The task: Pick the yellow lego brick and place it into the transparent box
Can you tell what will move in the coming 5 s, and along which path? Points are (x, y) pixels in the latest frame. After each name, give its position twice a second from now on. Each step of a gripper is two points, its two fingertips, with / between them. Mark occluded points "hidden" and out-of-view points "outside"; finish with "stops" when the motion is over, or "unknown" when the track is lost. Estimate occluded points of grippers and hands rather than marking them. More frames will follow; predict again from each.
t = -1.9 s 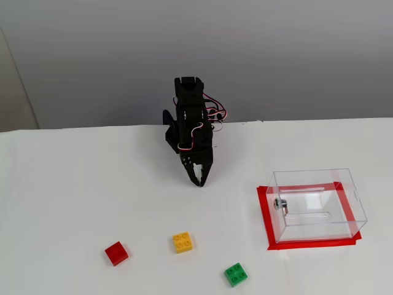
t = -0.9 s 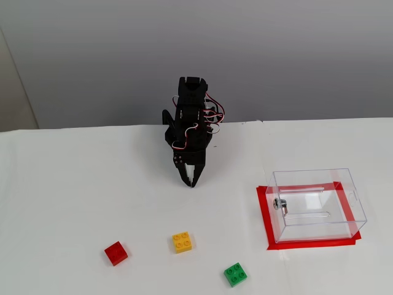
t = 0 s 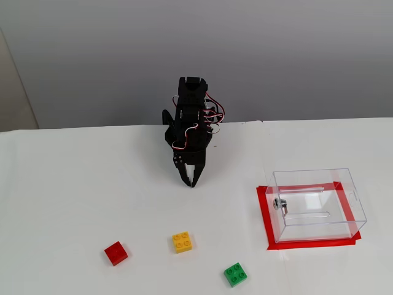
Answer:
black robot gripper: (190, 186)/(193, 187) (190, 186)/(193, 187) (190, 186)/(193, 187) (189, 186)/(192, 187) (199, 192)/(203, 193) (202, 188)/(205, 189) (208, 183)/(211, 184) (187, 189)/(196, 192) (166, 196)/(181, 200) (156, 206)/(174, 211) (163, 221)/(182, 225)

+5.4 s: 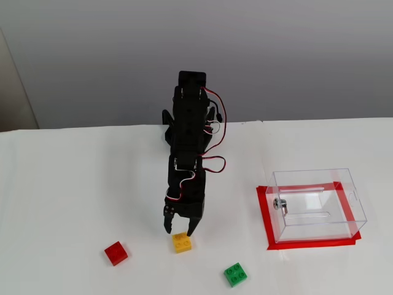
yellow lego brick: (182, 242) (182, 242) (182, 242) (182, 242) (182, 242) (182, 242) (182, 242) (185, 242) (189, 240) (192, 232) (202, 217)
black robot gripper: (169, 234)/(189, 236) (166, 234)/(185, 236) (165, 239)/(184, 234) (154, 240)/(179, 235) (149, 242)/(181, 241) (156, 245)/(190, 245) (163, 244)/(196, 242) (170, 243)/(197, 241) (178, 243)/(198, 241) (181, 235)/(201, 233) (191, 220)/(212, 217)

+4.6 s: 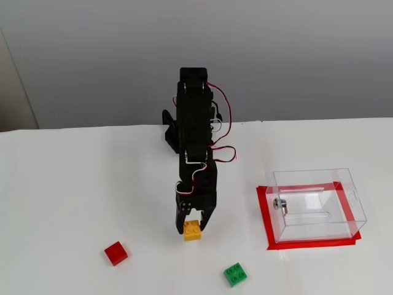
yellow lego brick: (192, 230) (205, 213) (227, 208) (263, 213) (291, 202) (310, 193) (320, 196) (331, 197) (330, 203) (330, 209) (330, 214)
black robot gripper: (181, 234)/(202, 231) (193, 217)/(215, 213) (215, 213)/(236, 207) (252, 219)/(271, 210) (281, 209)/(299, 197) (301, 201)/(317, 186) (310, 204)/(325, 190) (321, 204)/(334, 189) (313, 200)/(323, 190) (305, 196)/(312, 191) (288, 194)/(292, 193)

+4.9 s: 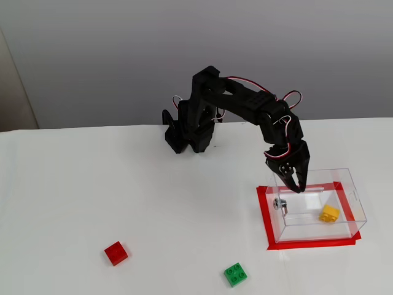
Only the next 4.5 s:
black robot gripper: (299, 193)/(303, 192) (243, 198)/(247, 198) (210, 201)/(214, 202) (204, 199)/(209, 199) (206, 198)/(210, 198) (207, 197)/(211, 197) (206, 196)/(210, 196) (204, 194)/(208, 194) (203, 190)/(206, 190) (202, 188)/(205, 188)

